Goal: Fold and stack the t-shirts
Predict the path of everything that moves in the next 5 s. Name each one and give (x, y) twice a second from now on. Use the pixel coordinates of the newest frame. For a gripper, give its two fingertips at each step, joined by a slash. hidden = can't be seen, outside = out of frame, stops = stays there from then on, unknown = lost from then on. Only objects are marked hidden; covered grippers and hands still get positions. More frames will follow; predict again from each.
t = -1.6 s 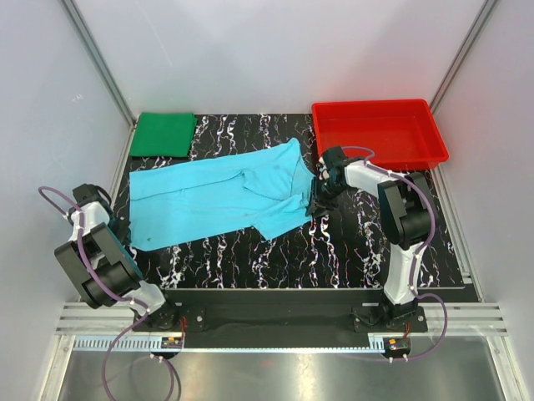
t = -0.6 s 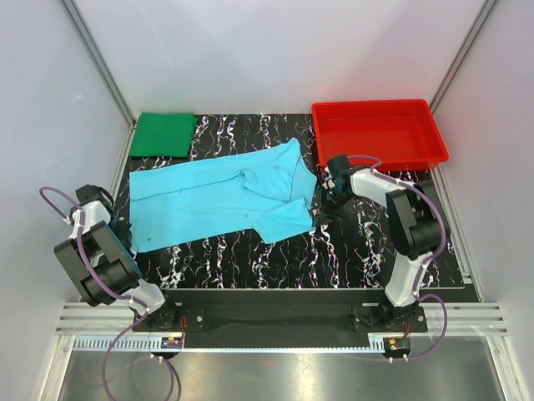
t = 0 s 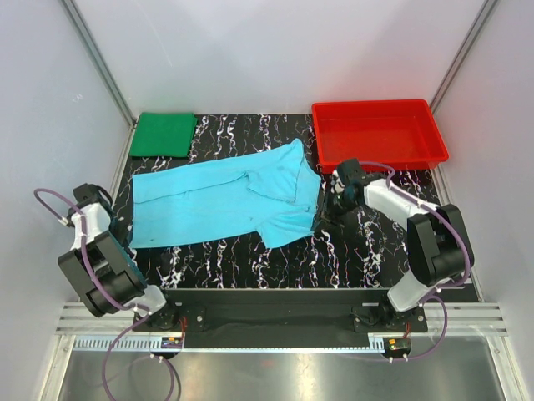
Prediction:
turquoise t-shirt: (228, 198) (227, 192) (227, 187) stops
robot's left gripper: (125, 246)/(125, 246) (126, 226)/(126, 226) (123, 217)/(123, 217) (123, 212)/(123, 212) (125, 208)/(125, 208) (125, 203)/(125, 203) (126, 205)/(126, 205) (126, 205)/(126, 205) (121, 213)/(132, 200) (118, 202)/(129, 187) (146, 205)/(156, 193)
robot's right gripper: (313, 229)/(313, 229) (305, 184)/(305, 184) (301, 163)/(301, 163) (297, 159)/(297, 159) (296, 155)/(296, 155) (295, 152)/(295, 152) (290, 148)/(290, 148) (288, 146)/(288, 146) (282, 143)/(282, 143) (280, 141)/(280, 141) (279, 147)/(280, 148)

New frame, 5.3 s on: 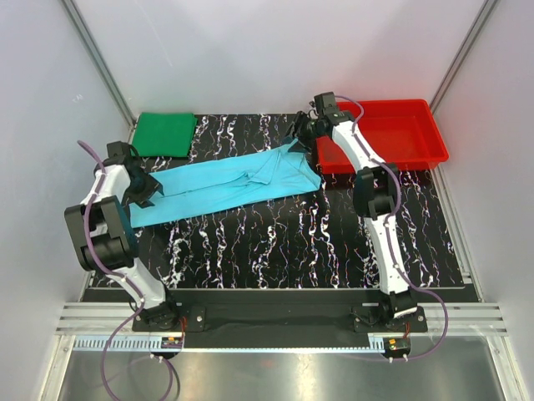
robot's left gripper: (154, 203)/(162, 194) (201, 187)/(211, 180) (257, 168)/(267, 169) (261, 177)/(272, 181) (262, 179)/(270, 183) (261, 178)/(261, 178) (257, 177)/(257, 177) stops
robot's right gripper: (280, 143)/(288, 150) (275, 169)/(284, 177) (307, 160)/(320, 169) (307, 177)/(320, 187) (307, 178)/(319, 187) (302, 168)/(314, 178) (292, 146)/(300, 157) (278, 150)/(283, 156) (274, 154)/(280, 158) (275, 157)/(279, 160) (279, 158)/(279, 158)

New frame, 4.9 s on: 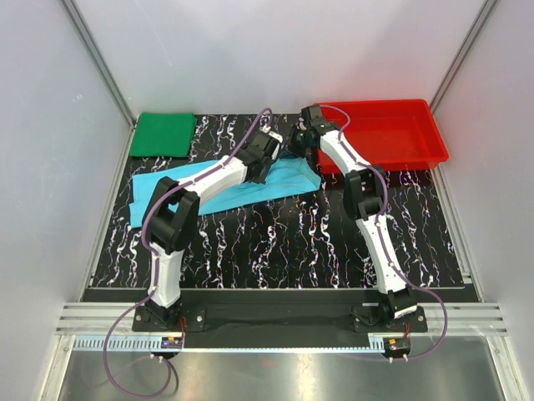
robot's left gripper: (255, 176)/(255, 176) (248, 173)/(248, 173) (251, 176)/(251, 176) (248, 186)/(248, 186) (249, 184)/(250, 184) (247, 179)/(247, 179) (251, 168)/(251, 168) (242, 161)/(242, 161) (236, 163)/(243, 164) (231, 154)/(238, 154) (241, 185)/(243, 185)
robot's right gripper: (278, 158)/(278, 158) (288, 159)/(288, 159) (292, 169)/(292, 169) (293, 174)/(293, 174) (295, 177)/(295, 177) (295, 177)/(295, 177) (294, 170)/(294, 170) (286, 148)/(286, 148) (282, 151)/(285, 153) (287, 148)/(295, 153) (301, 168)/(302, 168)

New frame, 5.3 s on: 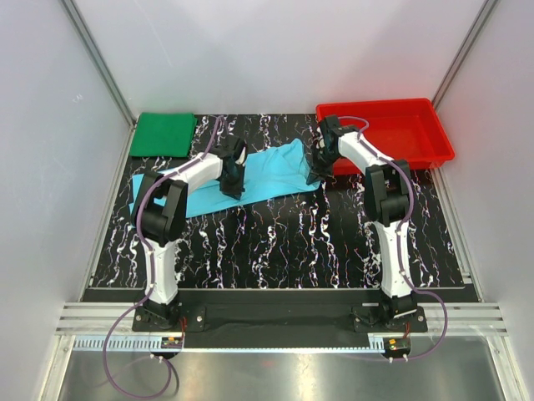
turquoise t-shirt: (226, 183) (227, 183) (227, 184) (227, 185) (225, 184) (221, 180) (220, 174) (221, 173) (222, 172) (222, 173) (232, 184)
robot's left gripper: (237, 197)/(239, 197) (232, 201)/(236, 201) (220, 175)/(228, 175) (200, 191)/(209, 190) (192, 191)/(201, 190) (184, 190)/(193, 188) (174, 211)/(187, 209) (186, 219)/(198, 221) (190, 212)/(203, 217) (188, 206)/(194, 208) (217, 216)/(217, 216)
robot's right gripper: (309, 183)/(309, 183) (320, 187)/(320, 187) (299, 176)/(315, 184) (300, 178)/(312, 189) (303, 186)/(312, 193) (301, 168)/(302, 169) (292, 139)/(307, 144) (298, 149)/(319, 156) (303, 172)/(324, 179) stops

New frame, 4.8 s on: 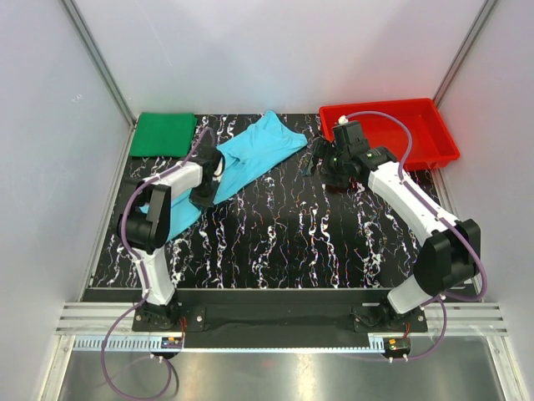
turquoise t-shirt: (222, 174) (253, 205) (263, 215) (264, 215) (264, 215) (264, 215) (264, 213) (264, 209) stops
robot's left gripper: (203, 210)/(203, 210) (268, 240)/(268, 240) (275, 222)/(288, 223) (231, 169)/(244, 166) (234, 153)/(242, 150) (242, 135)/(250, 130) (245, 138)/(252, 133) (245, 128)/(245, 128) (235, 129)/(246, 120) (222, 141)/(233, 137) (218, 256)/(234, 251)
robot's right gripper: (304, 174)/(325, 181) (306, 177)/(327, 184) (313, 146)/(332, 153) (301, 135)/(319, 141) (300, 143)/(310, 146) (296, 138)/(305, 143) (299, 137)/(299, 137) (292, 130)/(298, 134) (291, 128)/(303, 133) (299, 162)/(316, 169) (286, 252)/(302, 259)

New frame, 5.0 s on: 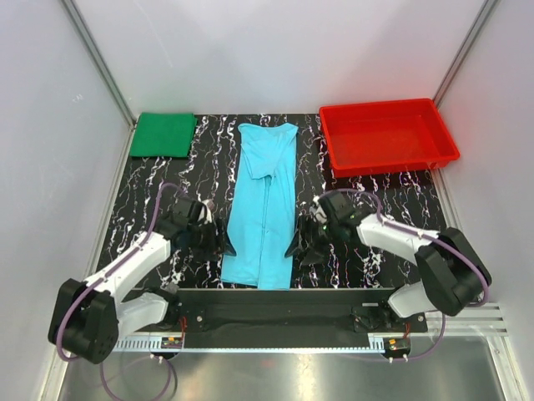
turquoise t-shirt: (263, 206) (263, 206) (263, 206) (264, 208) (266, 205) (265, 194) (265, 187) (264, 183) (264, 179) stops
robot's left gripper: (218, 258)/(235, 253) (215, 274)/(229, 268) (222, 275)/(228, 272) (230, 275)/(230, 275) (236, 285)/(236, 285) (237, 239)/(237, 239) (241, 199)/(241, 199) (239, 194)/(239, 194) (239, 191)/(239, 191) (239, 186)/(239, 186) (233, 187)/(239, 182)
robot's right gripper: (286, 255)/(301, 262) (285, 277)/(295, 282) (283, 280)/(293, 286) (289, 284)/(289, 284) (302, 286)/(302, 286) (293, 230)/(293, 230) (292, 194)/(292, 194) (293, 195)/(293, 195) (293, 192)/(293, 192) (292, 184)/(292, 184) (292, 182)/(297, 184)

